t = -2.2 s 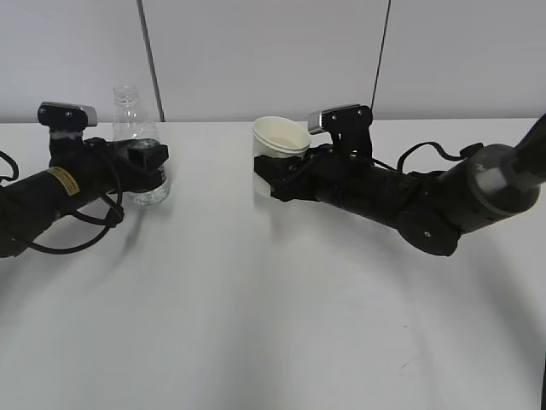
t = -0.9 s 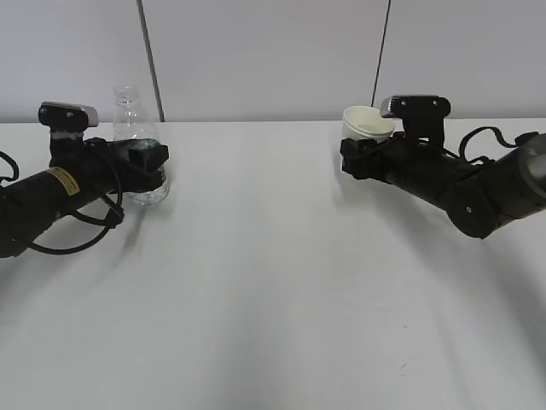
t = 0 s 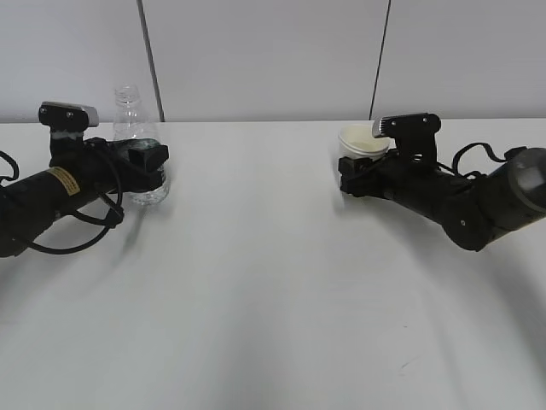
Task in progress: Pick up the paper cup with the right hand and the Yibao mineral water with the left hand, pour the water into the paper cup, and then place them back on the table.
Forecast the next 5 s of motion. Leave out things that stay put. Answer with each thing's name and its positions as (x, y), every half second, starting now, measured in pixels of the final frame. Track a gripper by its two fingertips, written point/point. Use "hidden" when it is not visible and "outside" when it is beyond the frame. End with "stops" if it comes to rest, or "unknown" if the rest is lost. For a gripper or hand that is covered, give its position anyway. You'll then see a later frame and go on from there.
robot's right gripper: (345, 165)/(372, 161) (343, 167)/(370, 162) (344, 167)/(371, 162) (339, 166)/(375, 160) (341, 170)/(376, 164) (343, 169)/(374, 164) (343, 169)/(374, 164) (338, 170)/(369, 165) (335, 172)/(367, 166) stops

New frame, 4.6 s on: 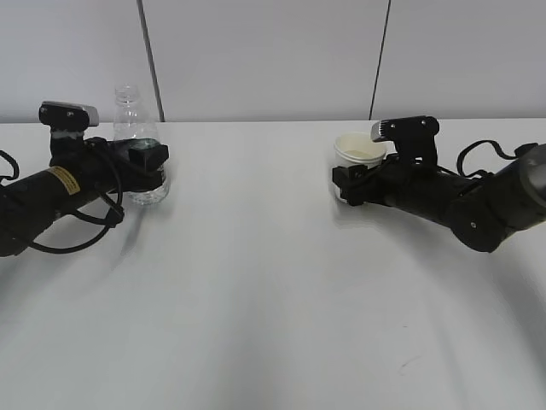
robot's right gripper: (338, 174)/(371, 168) (336, 176)/(372, 169) (339, 177)/(375, 171) (339, 178)/(372, 172) (333, 187)/(369, 180) (339, 188)/(369, 182) (343, 191)/(374, 185) (344, 191)/(374, 185) (342, 192)/(374, 187) (337, 200)/(369, 195) (345, 197)/(379, 191)

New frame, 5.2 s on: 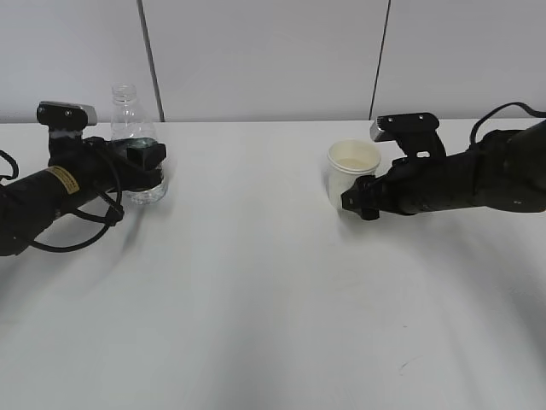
robot's left gripper: (143, 146)/(163, 150) (143, 146)/(163, 150) (135, 150)/(165, 156) (129, 128)/(162, 134) (117, 91)/(152, 98) (83, 41)/(121, 43) (16, 28)/(61, 21) outside/(47, 40) outside/(43, 69) outside/(22, 96) outside
robot's right gripper: (345, 202)/(378, 195) (354, 186)/(388, 179) (356, 173)/(391, 165) (359, 159)/(394, 150) (361, 144)/(398, 135) (362, 97)/(401, 89) (367, 16)/(408, 9) outside outside outside (468, 1)/outside

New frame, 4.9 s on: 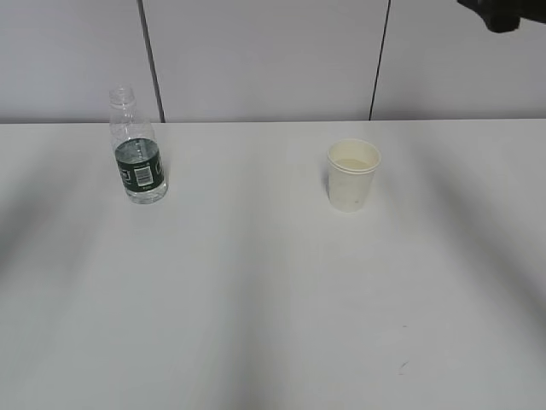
robot's right gripper: outside (509, 22)/outside (521, 39)/outside (520, 40)/outside (516, 61)/outside (515, 64)/outside outside (524, 174)/outside outside outside outside

